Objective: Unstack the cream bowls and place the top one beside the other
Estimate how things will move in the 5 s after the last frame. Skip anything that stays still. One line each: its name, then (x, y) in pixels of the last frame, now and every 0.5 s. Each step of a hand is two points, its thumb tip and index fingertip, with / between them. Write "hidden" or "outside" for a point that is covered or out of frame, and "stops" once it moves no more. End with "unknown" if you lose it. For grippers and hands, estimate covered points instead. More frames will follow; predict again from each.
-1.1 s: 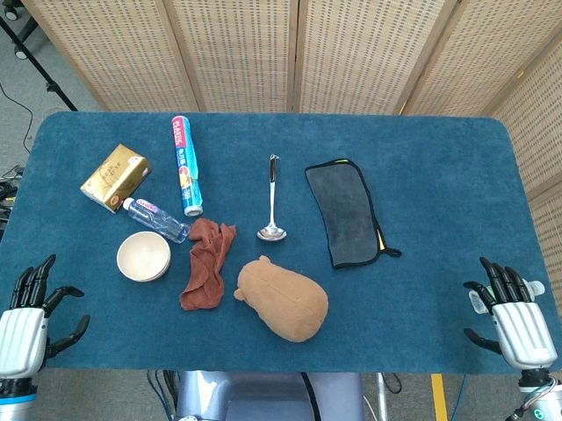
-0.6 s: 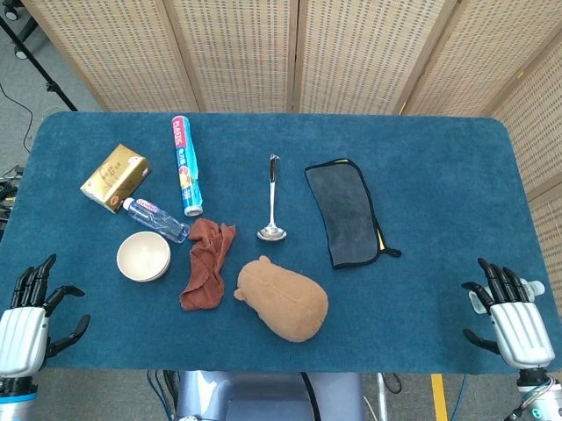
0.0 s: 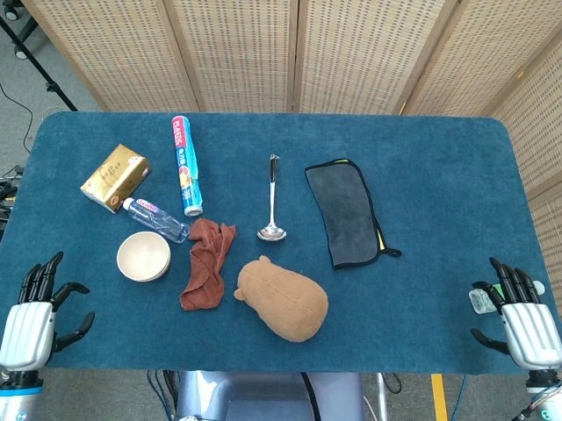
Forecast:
cream bowl: (143, 256) (143, 256) (143, 256) (143, 256) (143, 256) (143, 256) (143, 256) (141, 256) (135, 254) (130, 247) (121, 251)
left robot hand: (93, 313)/(89, 291) (98, 286)/(98, 264) (121, 281)/(123, 259) (130, 285)/(131, 265) (133, 282)/(134, 264) (134, 280)/(134, 266) (134, 280)/(132, 275) (133, 280)/(130, 277) (132, 280)/(129, 277) (129, 274)/(125, 271) (118, 279)/(115, 276)

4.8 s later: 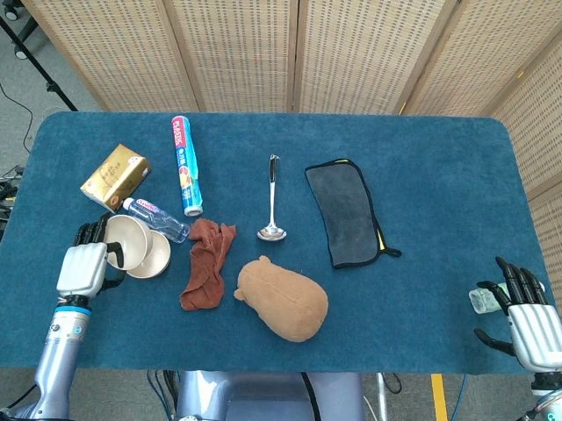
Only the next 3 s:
cream bowl: (126, 242) (113, 265) (109, 290) (111, 305) stops
left robot hand: (124, 270)/(121, 267) (109, 293)/(106, 289) (103, 319)/(99, 315) (102, 333)/(100, 329) (104, 333)/(103, 325) (99, 324)/(100, 309) (88, 300)/(87, 280)

